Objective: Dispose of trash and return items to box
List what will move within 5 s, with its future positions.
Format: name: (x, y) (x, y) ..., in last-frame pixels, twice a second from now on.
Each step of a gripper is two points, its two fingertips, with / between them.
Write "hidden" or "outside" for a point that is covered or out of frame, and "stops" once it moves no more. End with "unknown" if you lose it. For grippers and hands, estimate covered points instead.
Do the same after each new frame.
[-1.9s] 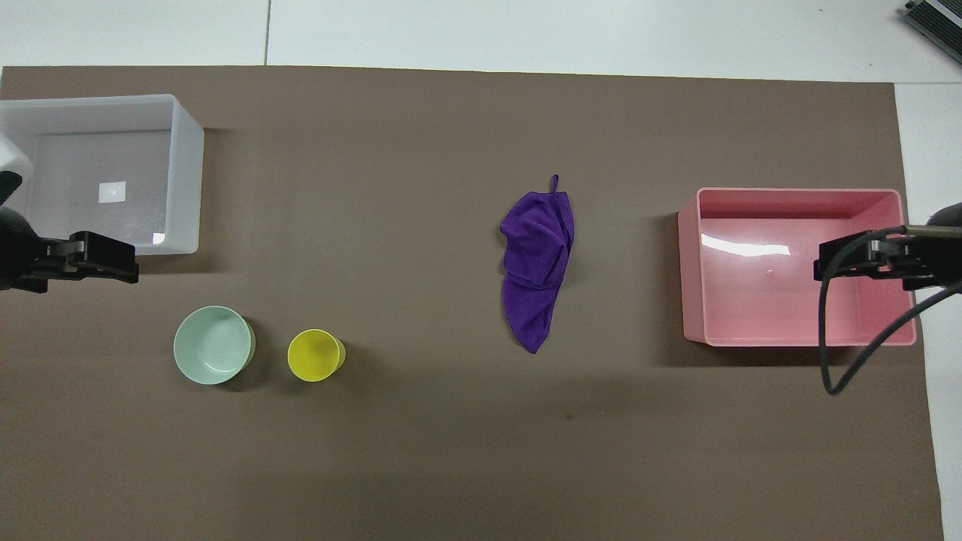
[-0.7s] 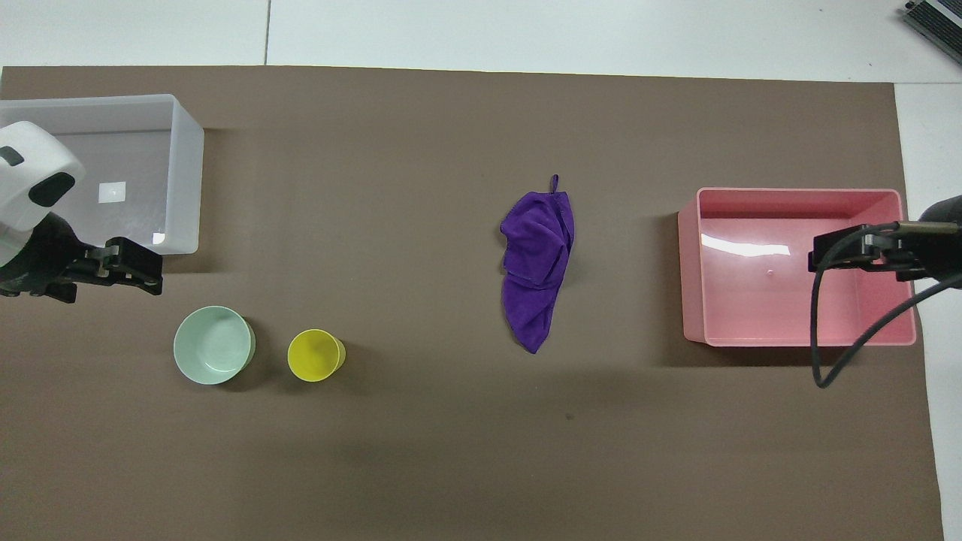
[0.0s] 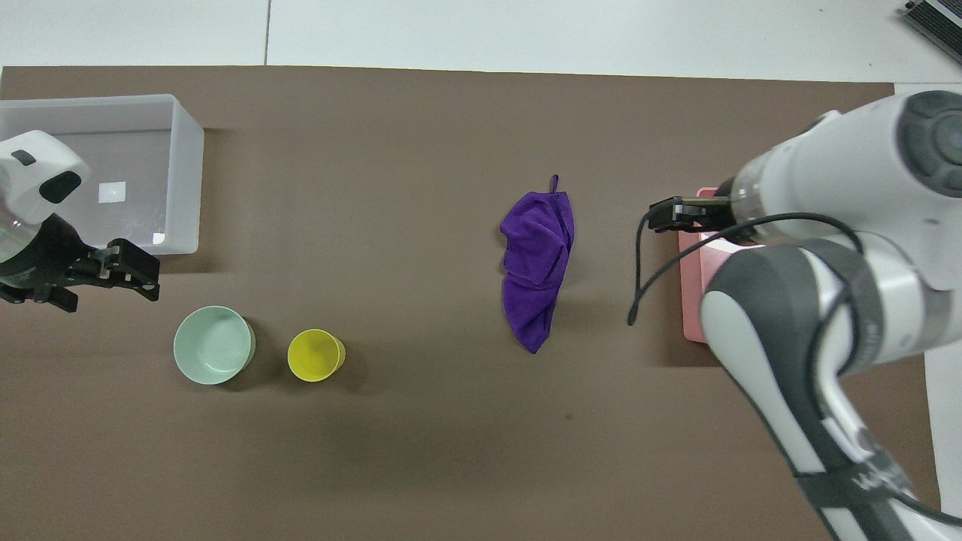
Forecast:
pale green bowl: (213, 344) (213, 344) (213, 344) (212, 344) (155, 325) (86, 252) (66, 180) (114, 167) (120, 195) stops
purple cloth: (537, 263) (537, 263) (537, 263) (537, 261) (558, 259) (645, 263) (780, 264) (843, 265) (785, 281) (775, 281) (776, 281)
robot's left gripper: (152, 288)/(76, 298) (176, 325)/(116, 339) (201, 344)/(153, 360) (178, 352)/(172, 354) (136, 342)/(135, 342) (13, 278)/(12, 278) (21, 186)/(20, 186) (84, 181)/(83, 181) (84, 209)/(80, 211) (54, 176)/(9, 196) (42, 191)/outside
robot's right gripper: (717, 228)/(650, 224) (607, 226)/(551, 223) (564, 245)/(514, 245) (543, 248)/(533, 248) (563, 234)/(560, 234) (651, 235)/(647, 234) (816, 235)/(812, 234) (858, 247)/(854, 247) (792, 272)/(789, 272) (781, 272)/(778, 272) (806, 260)/(771, 264)

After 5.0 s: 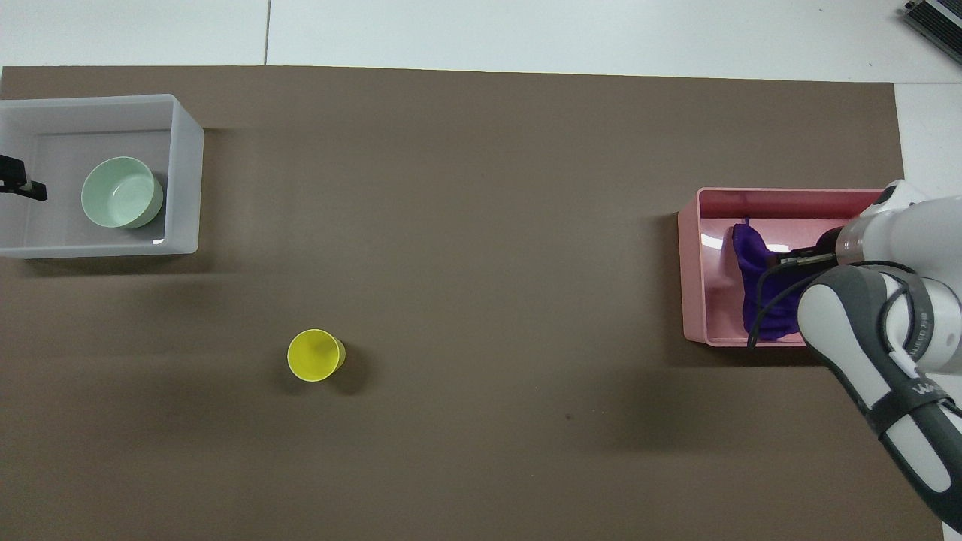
yellow cup: (316, 355) (316, 355) (316, 355) (316, 355) (316, 354) (260, 314) (97, 225) (93, 193) (105, 191) stops
robot's left gripper: (40, 190)/outside (162, 226)/(102, 239) (277, 293)/(218, 300) (319, 353)/(264, 356) (306, 360)/(286, 361) (257, 322)/(255, 323) (48, 233)/(46, 234) (66, 193)/(65, 194) (84, 202)/(79, 205) (82, 171)/(34, 195) (79, 183)/(4, 199)
robot's right gripper: (805, 261)/(771, 265) (792, 252)/(730, 245) (853, 255)/(775, 245) (921, 267)/(830, 257) (913, 271)/(825, 263) (912, 272)/(824, 263) (915, 272)/(827, 263) (927, 272)/(838, 261) stops

